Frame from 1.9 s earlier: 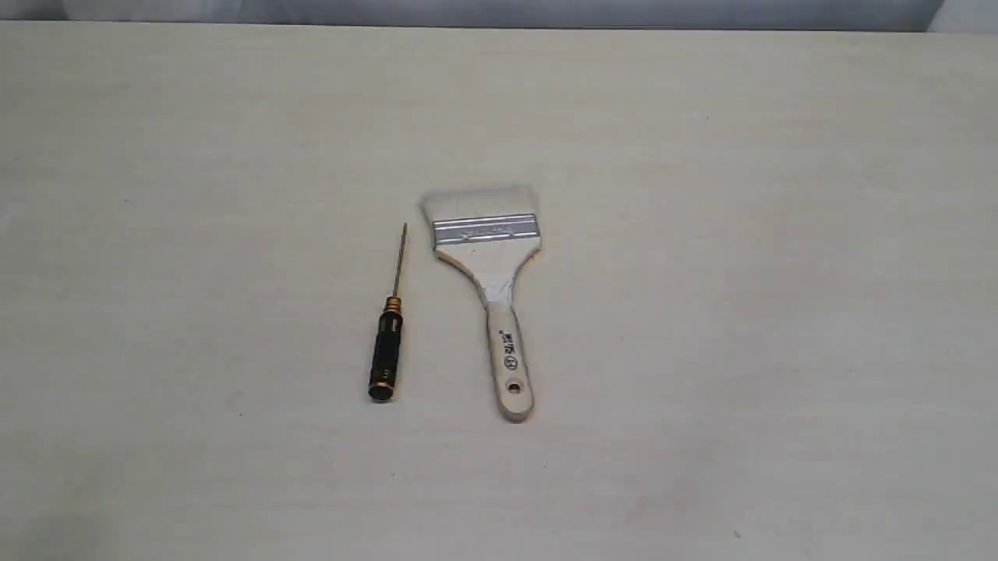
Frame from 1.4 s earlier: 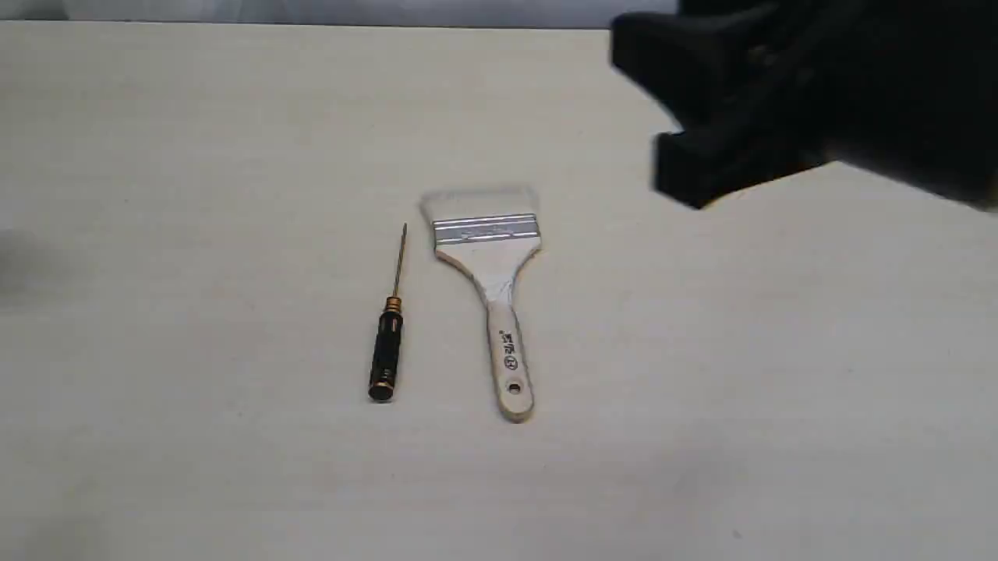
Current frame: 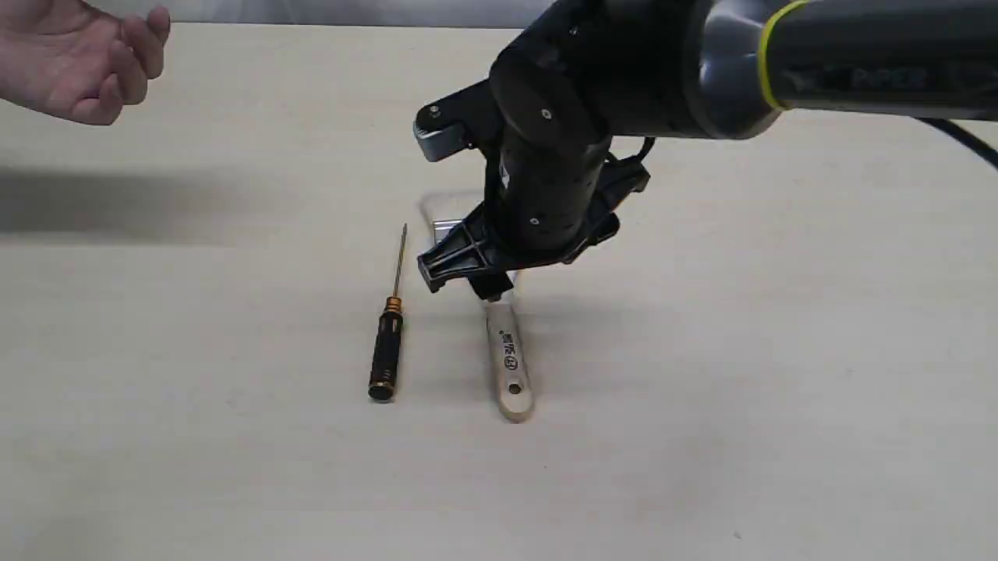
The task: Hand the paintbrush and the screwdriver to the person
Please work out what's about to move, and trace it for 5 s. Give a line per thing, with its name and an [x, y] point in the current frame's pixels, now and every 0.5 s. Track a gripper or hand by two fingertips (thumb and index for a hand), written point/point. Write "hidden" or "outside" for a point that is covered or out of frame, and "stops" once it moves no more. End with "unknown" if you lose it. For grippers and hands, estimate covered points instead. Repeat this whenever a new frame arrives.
wooden-handled paintbrush: [491, 284] [491, 284] [480, 283] [478, 277] [480, 264] [459, 215] [347, 75] [154, 110] [148, 151] hidden hidden
black robot gripper: [493, 299]/[596, 245] [471, 314]/[574, 268] [456, 312]/[540, 282] [467, 300]/[524, 281] [476, 291]/[526, 273] [459, 246]/[505, 230] [353, 117]/[396, 104] [198, 166]/[235, 145] [240, 182]/[290, 150] [334, 173]/[402, 147] [378, 261]/[434, 241]
person's hand: [94, 0]/[161, 11] [111, 0]/[166, 20] [135, 4]/[179, 36] [154, 30]/[194, 72] [157, 53]/[199, 100] [157, 69]/[205, 119] [171, 98]/[235, 148] [206, 108]/[291, 178] [193, 97]/[290, 199] outside outside

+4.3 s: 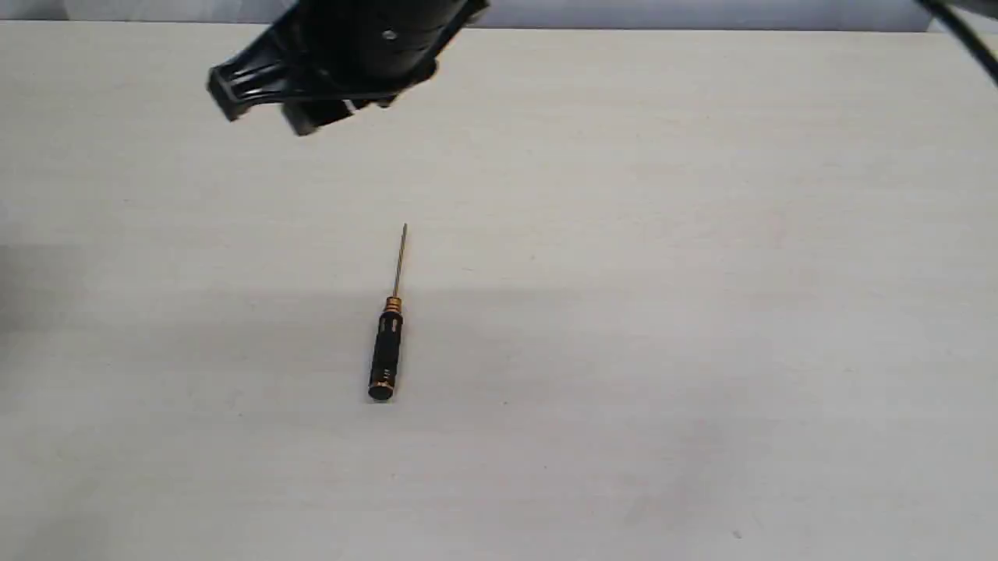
black and gold screwdriver: [390, 327] [390, 327] [390, 327] [383, 326] [393, 320] [304, 302] [139, 107] [183, 122] [110, 169] hidden hidden
black robot gripper: [302, 134]/[377, 104] [382, 232]/[440, 210] [371, 305]/[426, 287] [366, 338]/[417, 321] [382, 346]/[420, 331] [295, 332]/[332, 314] [119, 123]/[165, 108] [169, 148]/[212, 135] outside outside outside
person's hand: outside outside [56, 34]/[101, 90] [121, 10]/[212, 67] [169, 0]/[276, 60] [216, 3]/[301, 71] [224, 41]/[292, 120] [213, 66]/[291, 153] [166, 102]/[170, 165] outside outside

